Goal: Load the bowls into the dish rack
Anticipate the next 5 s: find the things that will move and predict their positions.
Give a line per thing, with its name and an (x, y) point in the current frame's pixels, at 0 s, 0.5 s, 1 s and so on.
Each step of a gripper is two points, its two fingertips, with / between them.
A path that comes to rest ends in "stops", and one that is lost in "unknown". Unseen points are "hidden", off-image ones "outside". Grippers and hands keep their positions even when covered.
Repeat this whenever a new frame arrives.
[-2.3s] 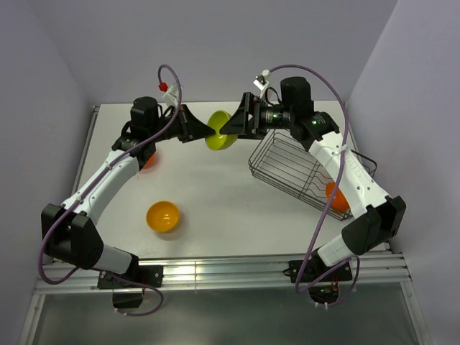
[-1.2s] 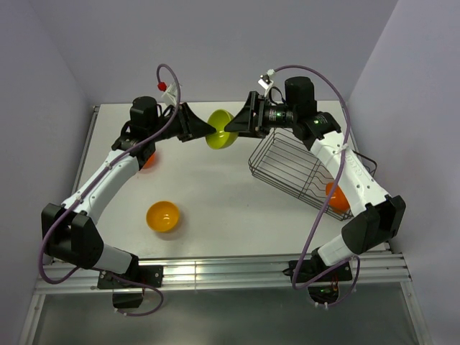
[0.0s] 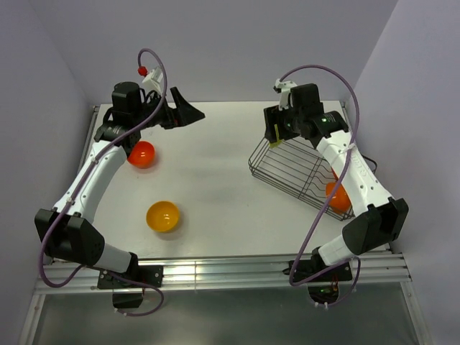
lime green bowl: (277, 133) (296, 142) (298, 147) (301, 156) (302, 159) stops
robot's left gripper: (189, 117)/(204, 114) (185, 118)/(201, 115) (180, 122)/(196, 120) (174, 125)/(190, 123) (174, 126)/(190, 124) (172, 127)/(188, 124) (171, 126)/(187, 123) (170, 126)/(186, 123) (168, 125)/(184, 122) (166, 125)/(182, 121) (165, 125)/(181, 121)
robot's right gripper: (267, 135)/(285, 129) (288, 144)/(306, 136) (295, 150)/(311, 140) (298, 158)/(313, 147) (299, 161)/(313, 149) (300, 162)/(313, 150) (297, 166)/(313, 150) (297, 166)/(313, 150) (295, 167)/(312, 151) (295, 165)/(312, 149) (298, 164)/(315, 149)

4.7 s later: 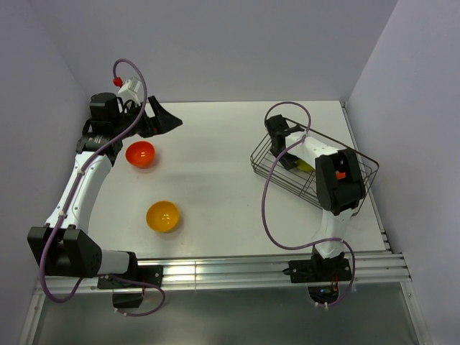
red-orange bowl: (141, 155) (141, 155) (141, 155) (141, 155) (141, 155) (146, 151) (158, 135) (181, 123) (207, 133) (212, 135) (216, 138)
robot's left gripper: (165, 125)/(181, 121) (161, 125)/(177, 121) (139, 132)/(157, 127) (127, 151)/(145, 146) (123, 157)/(138, 153) (135, 159)/(136, 159) (147, 136)/(148, 136) (176, 121)/(176, 121) (200, 135)/(200, 135) (206, 137)/(207, 137) (210, 140)/(210, 140)
robot's right gripper: (298, 164)/(315, 149) (297, 157)/(314, 142) (289, 128)/(313, 115) (283, 124)/(306, 118) (278, 127)/(300, 123) (275, 126)/(294, 124) (272, 119)/(288, 119) (261, 119)/(273, 123) (239, 134)/(249, 137) (225, 137)/(235, 139) (218, 139)/(229, 141)

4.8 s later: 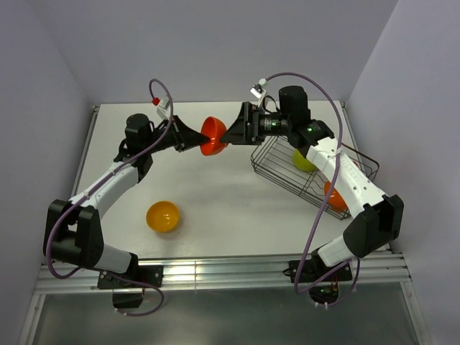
red-orange bowl: (214, 137) (217, 139) (217, 140) (216, 140) (216, 140) (216, 140) (222, 143) (245, 141) (276, 135) (281, 145) (282, 155)
robot's left gripper: (209, 138)/(209, 138) (212, 141)/(212, 141) (212, 142)/(212, 142) (211, 141)/(211, 141) (210, 141)/(210, 141) (209, 141)/(210, 141) (206, 139)/(214, 136) (199, 138)/(212, 133) (197, 136)/(210, 131) (192, 134)/(205, 128) (189, 132)/(202, 126)
robot's right gripper: (220, 139)/(231, 142) (217, 139)/(228, 141) (217, 140)/(228, 142) (218, 140)/(228, 143) (216, 140)/(227, 144) (217, 141)/(227, 145) (220, 144)/(231, 146) (243, 149)/(256, 142) (274, 147)/(287, 132) (282, 156)/(292, 141) (284, 161)/(292, 144)

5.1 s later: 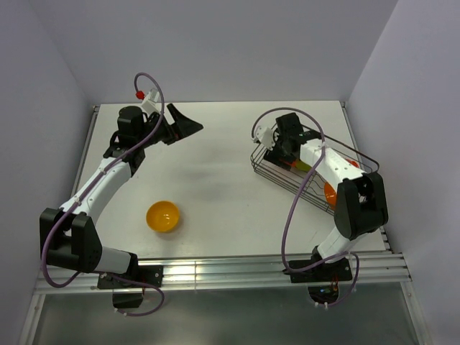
red-orange bowl: (282, 157) (279, 161) (276, 163) (274, 163) (274, 164) (273, 165) (272, 165) (272, 165) (272, 165) (273, 164) (276, 160)
robot's right gripper: (284, 164)/(291, 148) (282, 167)/(288, 150) (281, 166)/(286, 149) (280, 166)/(286, 149) (279, 166)/(287, 145) (276, 167)/(283, 145) (277, 153)/(280, 147) (279, 156)/(279, 156) (274, 164)/(274, 164) (269, 168)/(269, 168) (267, 173)/(275, 164)

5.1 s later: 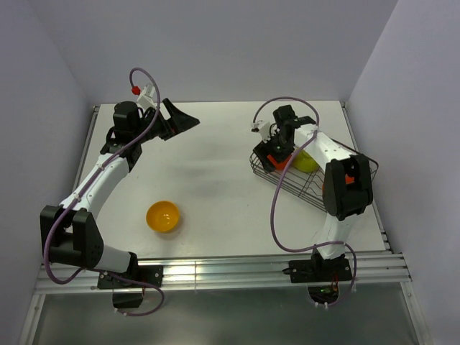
yellow bowl: (163, 216) (163, 216) (163, 216) (163, 216) (163, 216) (163, 216) (176, 195) (192, 165) (202, 143) (211, 124) (213, 126)
robot's left gripper: (186, 127)/(198, 120) (185, 127)/(198, 120) (185, 128)/(198, 123) (156, 145)/(171, 157) (149, 192)/(158, 209) (156, 198)/(161, 210) (169, 198)/(169, 198) (192, 142)/(192, 142) (201, 120)/(201, 120) (206, 124)/(206, 124) (209, 126)/(209, 126)
robot's right gripper: (266, 173)/(278, 160) (266, 172)/(280, 158) (267, 157)/(282, 142) (278, 121)/(299, 107) (273, 127)/(292, 120) (272, 133)/(291, 127) (270, 136)/(288, 131) (265, 130)/(279, 127) (237, 134)/(248, 133) (225, 130)/(235, 129) (214, 130)/(226, 129)

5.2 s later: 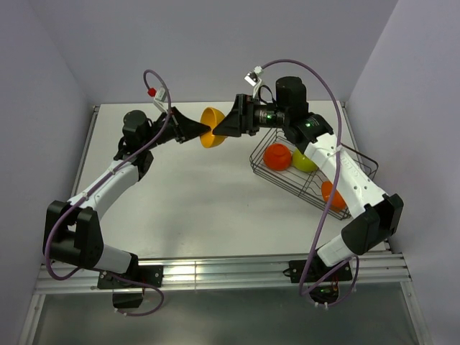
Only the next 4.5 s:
yellow bowl: (213, 127) (213, 129) (214, 132) (214, 132) (234, 133) (269, 137) (296, 151) (297, 153) (297, 160) (298, 171)
robot's left gripper: (210, 127)/(210, 127) (209, 129)/(210, 129) (209, 133)/(209, 133) (209, 132)/(210, 132) (206, 134)/(217, 133) (191, 126)/(207, 124) (185, 126)/(202, 123) (183, 127)/(199, 124) (182, 129)/(198, 125) (182, 131)/(198, 127)
robot's right gripper: (213, 131)/(224, 129) (214, 131)/(225, 132) (214, 133)/(226, 136) (215, 133)/(226, 135) (222, 135)/(234, 137) (265, 135)/(282, 139) (287, 152)/(307, 155) (287, 152)/(307, 154) (285, 160)/(305, 161) (286, 172)/(305, 171)

